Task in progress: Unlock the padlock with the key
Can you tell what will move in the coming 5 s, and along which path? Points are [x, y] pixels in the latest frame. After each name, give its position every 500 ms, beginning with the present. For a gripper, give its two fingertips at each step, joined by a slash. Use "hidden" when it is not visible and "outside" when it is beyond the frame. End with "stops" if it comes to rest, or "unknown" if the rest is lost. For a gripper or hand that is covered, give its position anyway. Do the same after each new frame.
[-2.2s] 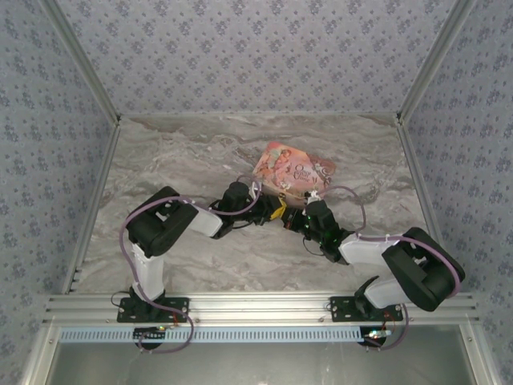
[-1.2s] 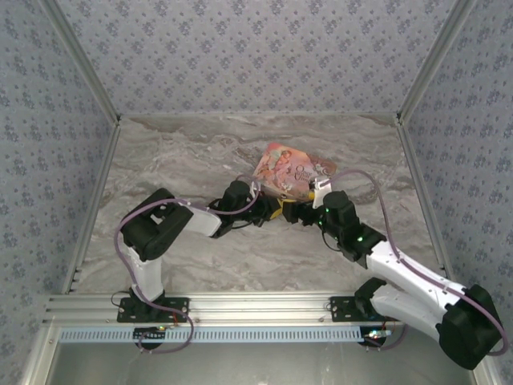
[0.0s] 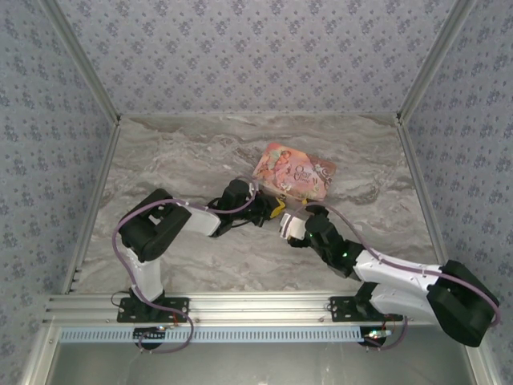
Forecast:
robot's left gripper: [282, 207]/[282, 206] [283, 206]/[283, 205] [283, 206]/[283, 205] [283, 206]/[283, 205] [283, 206]/[284, 205] [283, 205]/[283, 204] [284, 204]/[284, 203] [282, 203]/[282, 202] [276, 204]/[280, 192] [253, 195]/[258, 182] [242, 195]/[250, 182]
robot's right gripper: [292, 227]/[304, 203] [289, 222]/[299, 203] [285, 218]/[292, 205] [284, 216]/[288, 209] [283, 213]/[286, 208] [284, 208]/[284, 208] [284, 207]/[284, 206] [282, 205]/[282, 205] [281, 207]/[282, 207] [285, 209]/[285, 209] [298, 212]/[301, 214]

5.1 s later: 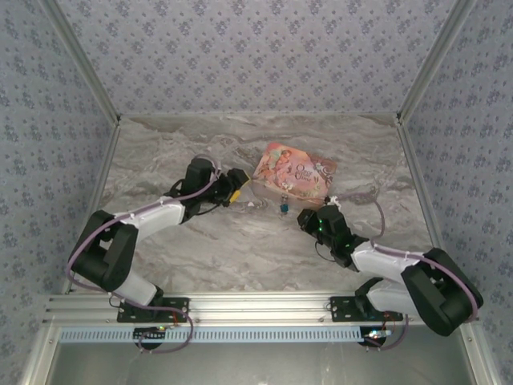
pink illustrated box: [293, 174] [293, 174] [293, 174] [286, 178] [278, 182] [272, 185] [272, 185] [272, 185] [272, 185] [269, 183] [268, 181]
robot's left gripper: [240, 192]/[248, 179] [236, 167]/[251, 156] [248, 170]/[263, 163] [247, 183]/[260, 177] [235, 204]/[248, 197] stops
robot's right gripper: [301, 213]/[305, 216] [308, 204]/[328, 215] [312, 198]/[330, 211] [305, 187]/[322, 197] [298, 180]/[315, 186] [297, 195]/[320, 191] [284, 224]/[305, 215] [281, 220]/[298, 212] [282, 216]/[291, 211] [288, 213]/[289, 213] [286, 213]/[287, 212]

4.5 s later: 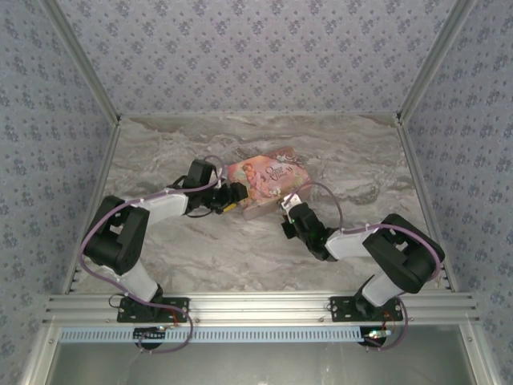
pink illustrated box: [269, 183] [268, 181] [267, 180] [266, 179] [265, 177] [263, 176] stops
small blue padlock: hidden hidden [278, 203] [278, 202] [279, 200] [278, 198] [277, 195] stops
robot's right gripper: [288, 213]/[289, 213] [286, 213]/[286, 212] [280, 211]/[280, 211] [279, 208]/[279, 208] [280, 206]/[281, 206] [281, 203]/[282, 203] [282, 188]/[283, 188] [283, 193]/[290, 196] [278, 194]/[283, 195] stops

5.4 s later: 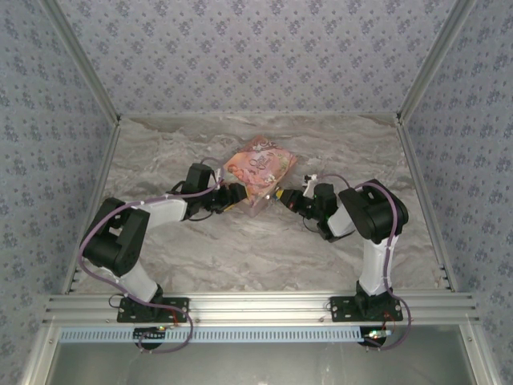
small blue padlock: [277, 191] [279, 189] [283, 184] [290, 182] [295, 196] [300, 210] hidden hidden hidden hidden [299, 245]
small metal key: [269, 197] [274, 198] [280, 191] [284, 184] hidden hidden hidden hidden hidden hidden [301, 253]
robot's left gripper: [235, 204]/[247, 197] [235, 204]/[246, 196] [234, 205]/[246, 197] [229, 207]/[243, 198] [207, 183]/[229, 173] [161, 179]/[186, 168] [154, 180]/[179, 166] [155, 180]/[180, 167] [156, 182]/[181, 169] [157, 182]/[182, 169] [159, 184]/[184, 172]
robot's right gripper: [279, 193]/[280, 193] [281, 191]/[281, 191] [288, 180]/[288, 180] [293, 179]/[293, 180] [302, 186]/[303, 186] [301, 215]/[301, 215] [298, 234]/[298, 234] [297, 240]/[297, 240] [299, 244]/[299, 244] [297, 244]/[303, 243] [299, 221]/[319, 220]

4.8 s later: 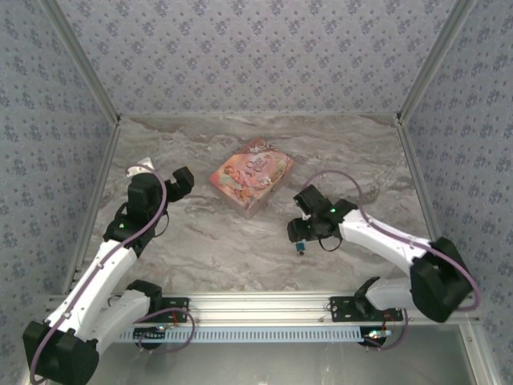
robot's left gripper: [159, 183]/[184, 171] [149, 175]/[178, 164] [143, 174]/[173, 164] [144, 174]/[174, 165] [147, 175]/[177, 166] [144, 175]/[174, 166] [139, 181]/[168, 173] [135, 185]/[165, 179] [140, 188]/[169, 184] [149, 186]/[177, 186] [143, 182]/[170, 180]
robot's right gripper: [294, 234]/[310, 231] [325, 194]/[354, 198] [351, 199]/[381, 205] [352, 196]/[380, 203] [350, 187]/[378, 192] [345, 181]/[372, 183] stops

